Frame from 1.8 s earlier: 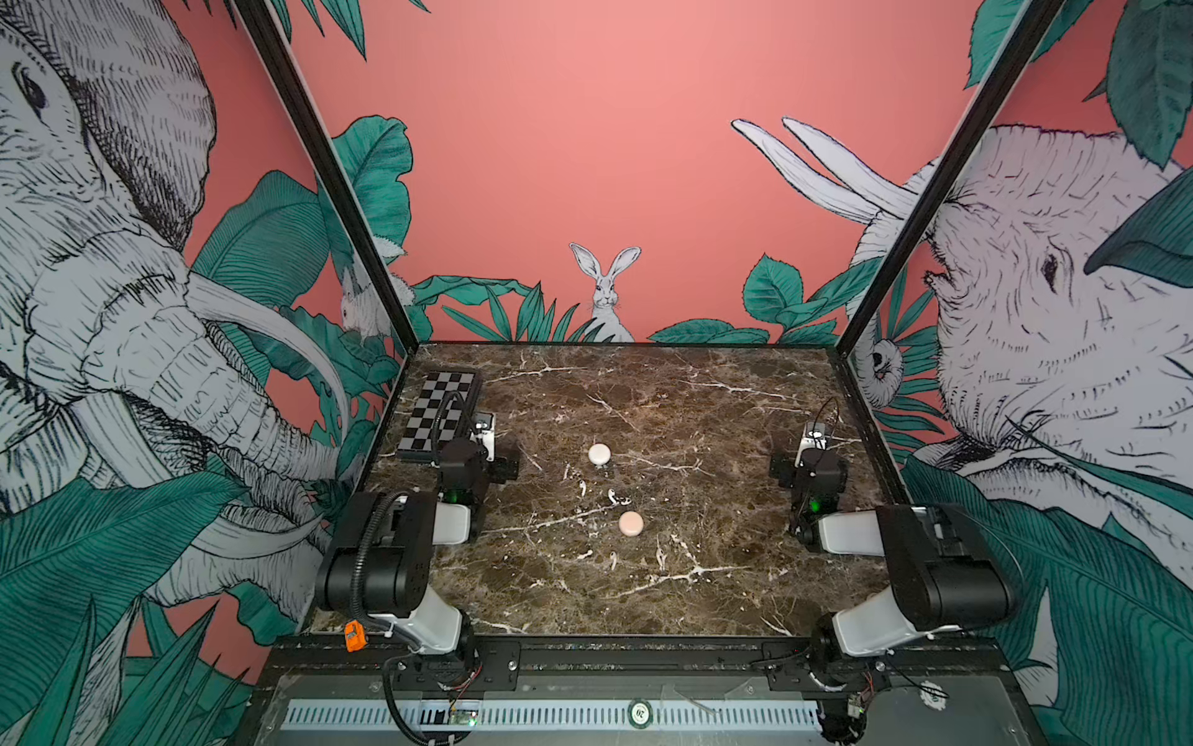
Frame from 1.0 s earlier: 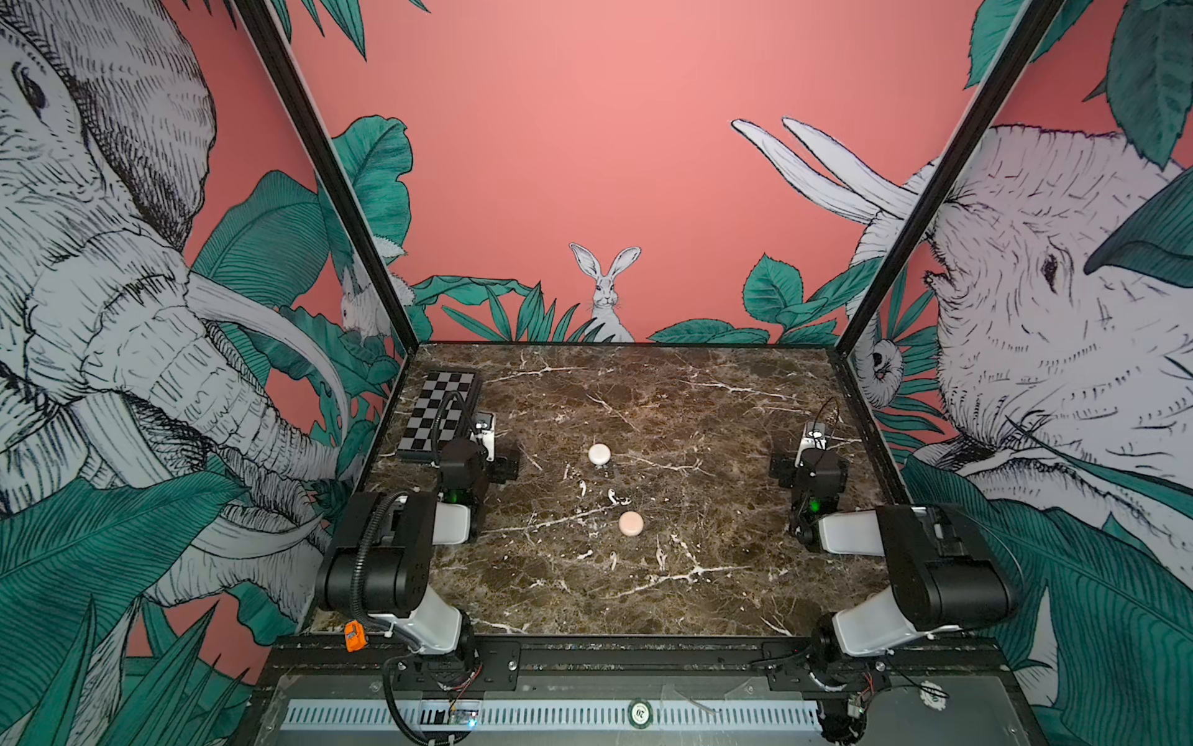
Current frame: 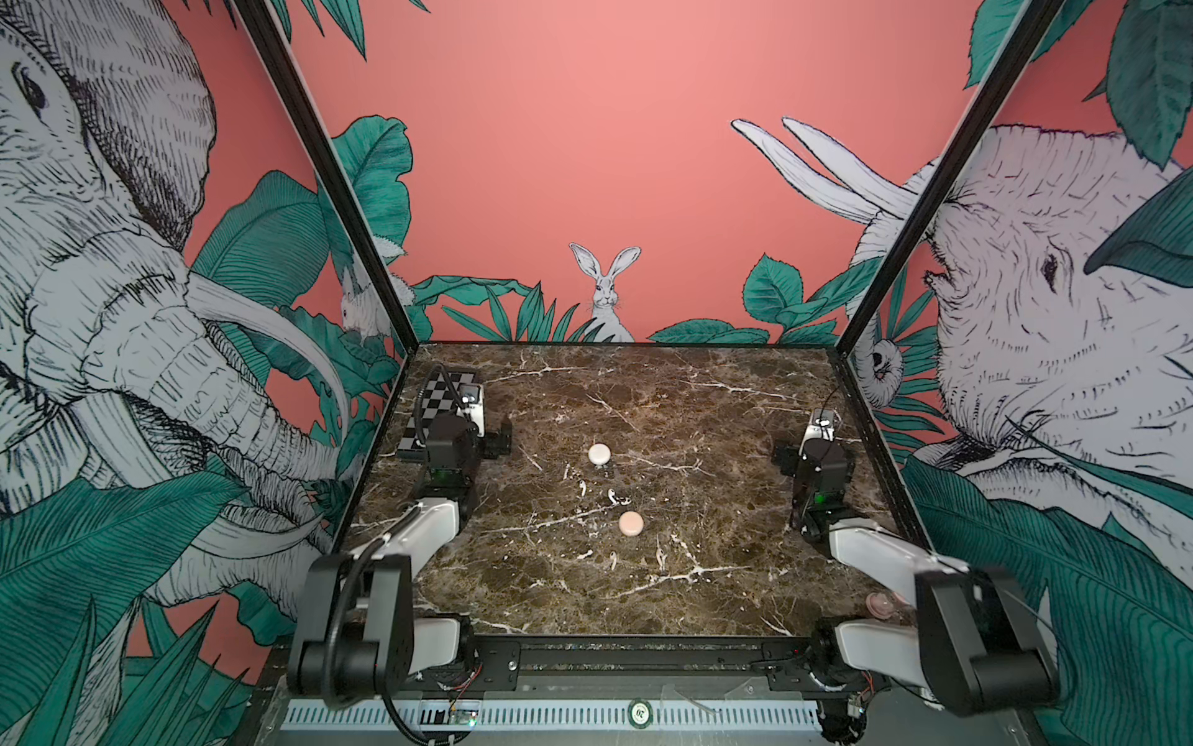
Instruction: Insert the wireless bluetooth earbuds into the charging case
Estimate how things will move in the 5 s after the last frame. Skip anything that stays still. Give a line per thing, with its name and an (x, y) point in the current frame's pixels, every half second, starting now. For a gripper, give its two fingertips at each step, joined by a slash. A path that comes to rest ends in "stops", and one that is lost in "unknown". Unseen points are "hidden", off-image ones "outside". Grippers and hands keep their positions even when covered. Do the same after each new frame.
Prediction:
robot's left gripper: (458, 409)/(505, 413) (425, 423)/(466, 397) (496, 452)/(536, 433) (543, 485)/(588, 476) (588, 508)/(634, 503) (603, 518)/(646, 512) (612, 529)/(652, 524) (618, 529)/(650, 524) (621, 528)/(647, 526) (621, 528)/(645, 526) (617, 518)/(640, 519)
robot's right gripper: (789, 427)/(837, 438) (825, 394)/(858, 426) (755, 410)/(795, 430) (725, 459)/(768, 472) stops

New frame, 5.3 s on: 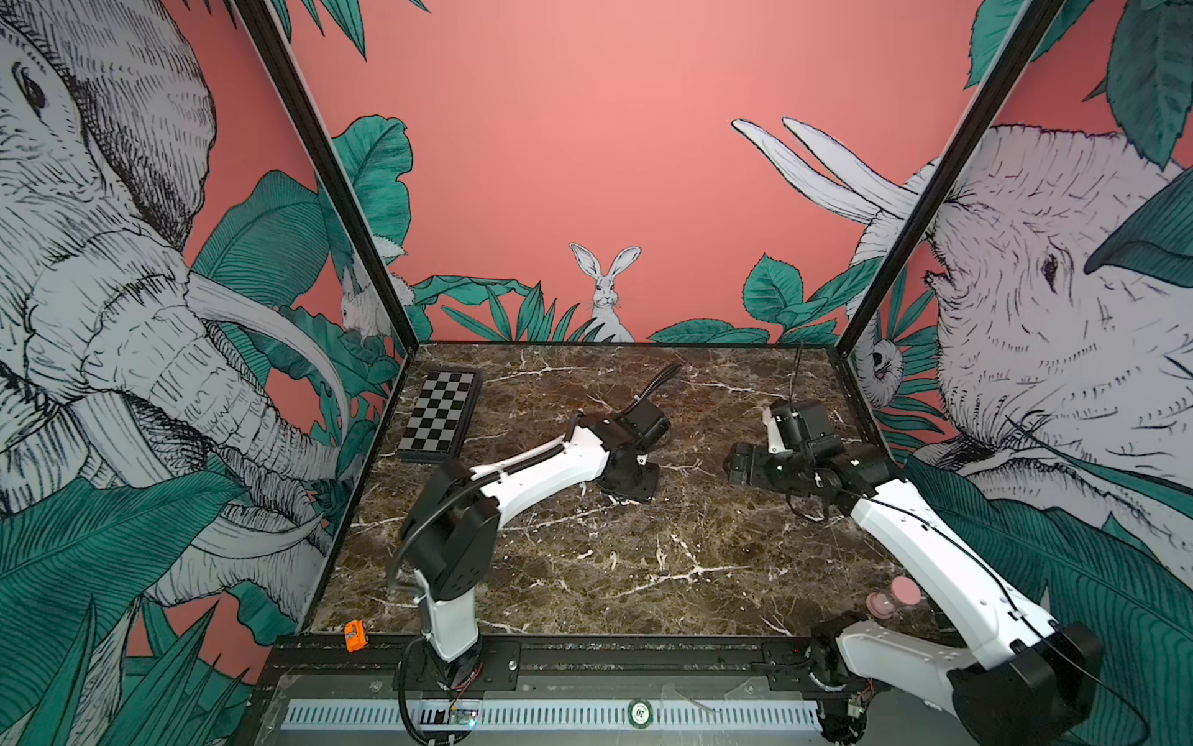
robot's right gripper: (721, 463)/(763, 474) (685, 460)/(709, 465) (656, 485)/(668, 485) (639, 489)/(651, 488) (636, 493)/(646, 492) (634, 497)/(643, 496) (634, 494)/(644, 493) (636, 488)/(647, 488) (630, 487)/(639, 487) stops

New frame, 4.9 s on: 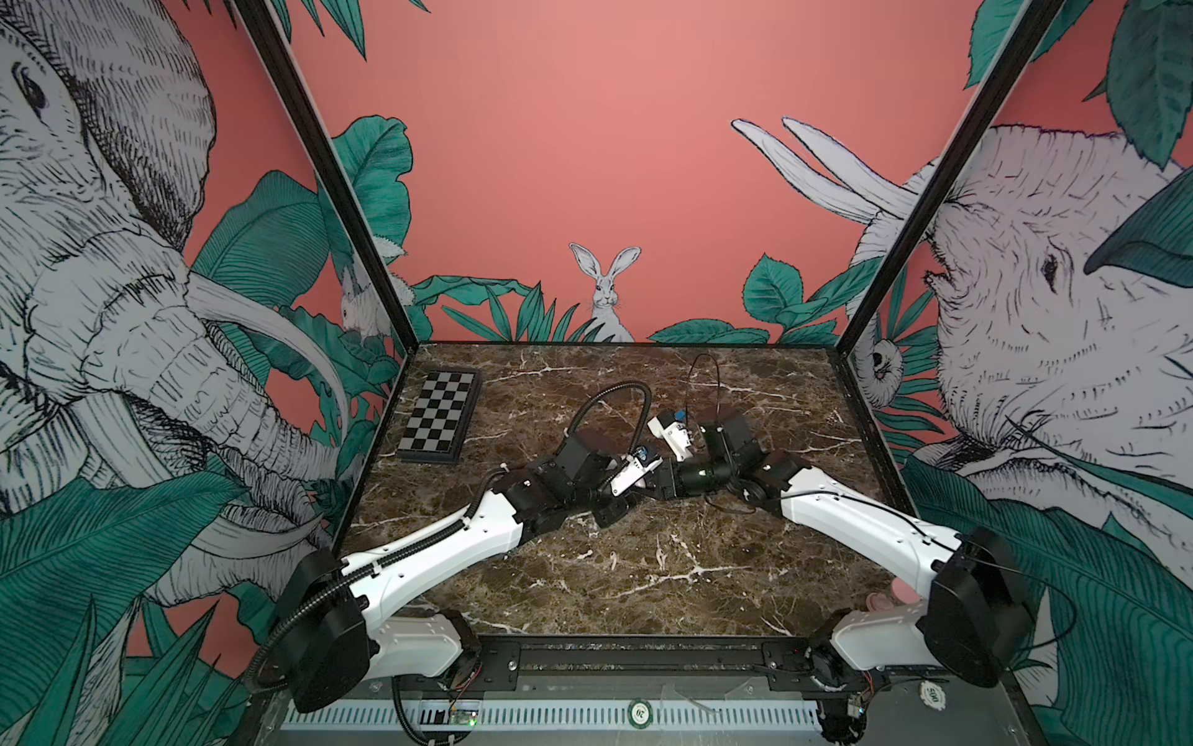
robot's left gripper: (629, 476)/(642, 498) (627, 476)/(639, 498) (627, 476)/(639, 498) (625, 456)/(652, 501) (595, 450)/(623, 483) (624, 470)/(637, 491) (633, 477)/(638, 490) (635, 480)/(637, 487) (637, 480)/(638, 485) (638, 479)/(639, 483) (630, 462)/(633, 467)
robot's right gripper: (626, 488)/(635, 489) (627, 488)/(632, 489) (628, 488)/(631, 488) (633, 486)/(636, 486) (644, 472)/(646, 471) (645, 477)/(646, 475) (644, 478)/(644, 476) (643, 482)/(644, 480) (643, 483)/(644, 480) (643, 484)/(644, 481) (653, 491)/(660, 468)

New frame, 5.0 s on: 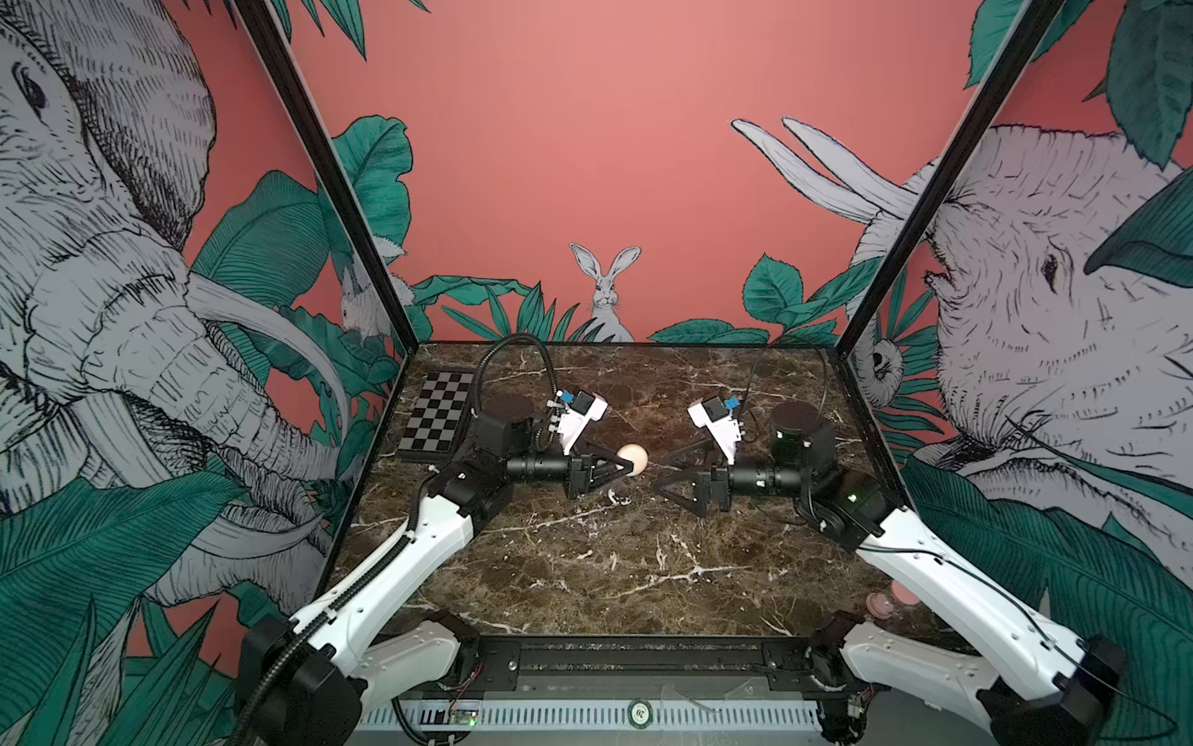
pink round charging case: (632, 459) (616, 470) (622, 484) (626, 490) (626, 490) (625, 490) (621, 490) (602, 496) (600, 498) stops
robot's left gripper: (628, 463)/(632, 468) (615, 471)/(619, 477) (617, 480)/(621, 488) (623, 493)/(626, 501) (624, 493)/(626, 502) (623, 494)/(625, 502) (618, 494)/(620, 504) (598, 499)/(602, 509) (597, 500)/(602, 512) (598, 508)/(602, 520) (598, 510)/(602, 522)
robot's right gripper: (655, 491)/(664, 467) (654, 494)/(673, 462) (631, 507)/(658, 463) (630, 499)/(660, 457) (631, 494)/(663, 453) (633, 485)/(668, 446) (647, 470)/(687, 436) (659, 464)/(702, 454) (656, 529)/(693, 532) (647, 558)/(672, 559) (647, 557)/(665, 557)

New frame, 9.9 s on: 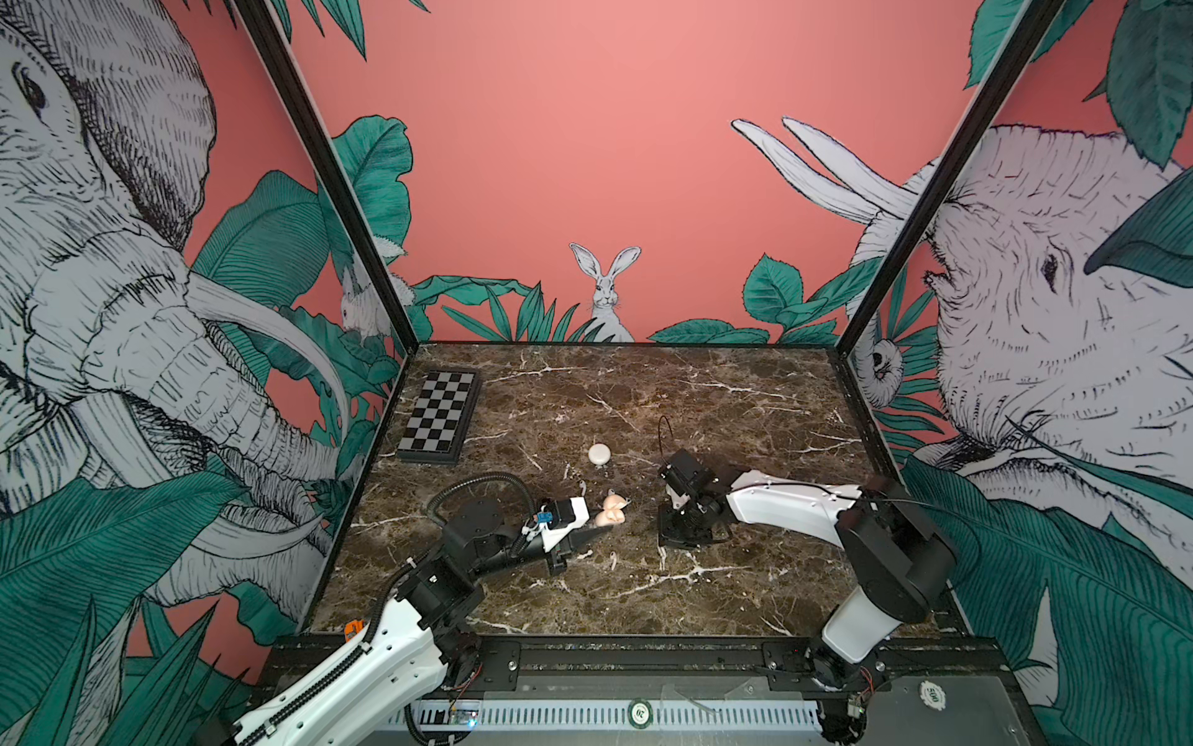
pink round charging case: (611, 511) (617, 492) (626, 501) (627, 499) (628, 494) (629, 491) (632, 487) (637, 481) (634, 476) stops
small pink earbud: hidden hidden hidden hidden (662, 496) (664, 487) (659, 478) (650, 474) (644, 474) stops
robot's left gripper: (608, 515)/(612, 527) (615, 498)/(619, 508) (627, 513)/(631, 523) (623, 504)/(629, 512) (625, 500)/(630, 508) (627, 497)/(632, 504) (631, 492)/(636, 499) (635, 485)/(641, 492) (633, 481)/(639, 489) stops
robot's right gripper: (657, 544)/(662, 545) (659, 537)/(663, 539) (657, 527)/(661, 528) (657, 517)/(661, 518) (658, 497)/(662, 498) (662, 480)/(665, 481) (659, 470)/(662, 470) (647, 470)/(649, 470) stops

